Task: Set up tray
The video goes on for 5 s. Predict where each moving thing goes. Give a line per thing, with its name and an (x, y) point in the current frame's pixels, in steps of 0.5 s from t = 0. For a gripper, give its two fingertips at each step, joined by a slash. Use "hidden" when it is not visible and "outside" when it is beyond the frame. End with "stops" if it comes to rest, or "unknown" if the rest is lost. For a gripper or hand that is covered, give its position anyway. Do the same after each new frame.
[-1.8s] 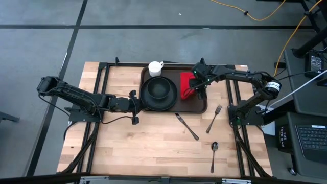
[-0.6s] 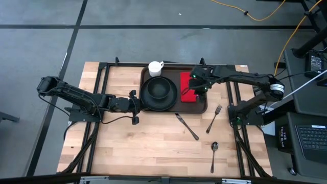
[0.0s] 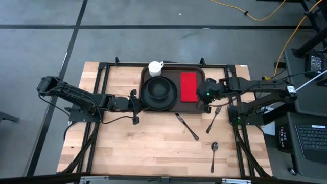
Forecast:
robot's left gripper: (150, 107)/(150, 107) (146, 109)/(146, 109) (140, 103)/(140, 103) stops
robot's right gripper: (199, 98)/(199, 98) (198, 100)/(198, 99) (199, 101)/(199, 101) (208, 104)/(208, 104) (212, 111)/(212, 111) (216, 116)/(217, 116) (213, 117)/(218, 118) (213, 117)/(218, 118) (215, 117)/(218, 118) stops

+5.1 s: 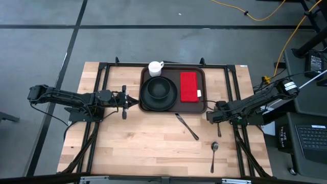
metal fork: (218, 122) (217, 118) (215, 115) (206, 110) (195, 102) (194, 94) (194, 86) (190, 86) (187, 81) (188, 81) (189, 83)
robot's right gripper: (216, 117)/(218, 117) (215, 114)/(215, 114) (213, 111)/(214, 111) (204, 107)/(205, 106) (192, 103)/(192, 103) (190, 89)/(190, 88) (192, 84)/(192, 84) (190, 83)/(190, 82) (187, 77)/(188, 76) (188, 78)/(189, 78) (188, 82)/(188, 82)

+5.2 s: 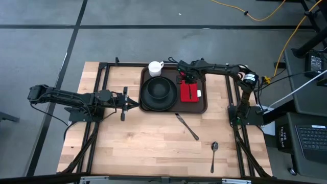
robot's right gripper: (188, 83)/(189, 82) (188, 82)/(189, 82) (189, 84)/(189, 84) (189, 83)/(189, 83) (188, 83)/(190, 83) (188, 80)/(190, 80) (191, 83)/(192, 83) (192, 104)/(193, 103) (196, 130)/(198, 130) (208, 154)/(210, 154) (212, 157)/(214, 156)

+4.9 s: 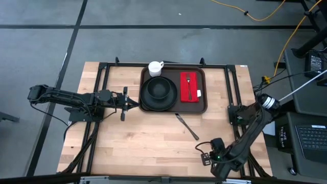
robot's right gripper: (212, 157)/(214, 157) (214, 157)/(215, 157) (215, 158)/(218, 158) (214, 156)/(219, 156) (212, 155)/(217, 154) (209, 153)/(214, 153) (209, 152)/(211, 152) (208, 150)/(209, 150) (207, 147)/(208, 147) (208, 141)/(208, 141) (200, 129)/(201, 128)

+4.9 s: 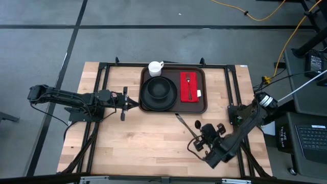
metal spoon: (203, 135) (196, 123) hidden (183, 94) (182, 89) (184, 84) (185, 86) (185, 84) stops
robot's right gripper: (201, 131)/(202, 131) (194, 120)/(194, 119) (180, 105)/(181, 104) (179, 92)/(179, 92) (179, 85)/(179, 84) (183, 79)/(183, 79) (184, 83)/(184, 83) (184, 81)/(185, 81) (185, 77)/(185, 77) (184, 81)/(184, 81) (184, 82)/(184, 82)

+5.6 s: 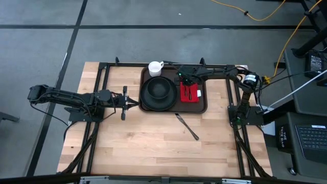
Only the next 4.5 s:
robot's left gripper: (141, 104)/(141, 104) (141, 104)/(141, 104) (141, 104)/(141, 104) (141, 104)/(141, 104) (140, 106)/(140, 106) (140, 106)/(140, 106) (140, 106)/(140, 106) (140, 106)/(140, 107) (141, 109)/(141, 109) (150, 112)/(150, 113)
robot's right gripper: (184, 82)/(185, 82) (184, 82)/(185, 82) (184, 82)/(185, 82) (181, 82)/(182, 82) (181, 90)/(182, 89) (180, 100)/(180, 100) (183, 112)/(184, 112) (185, 118)/(185, 118) (187, 121)/(187, 121) (195, 131)/(195, 131)

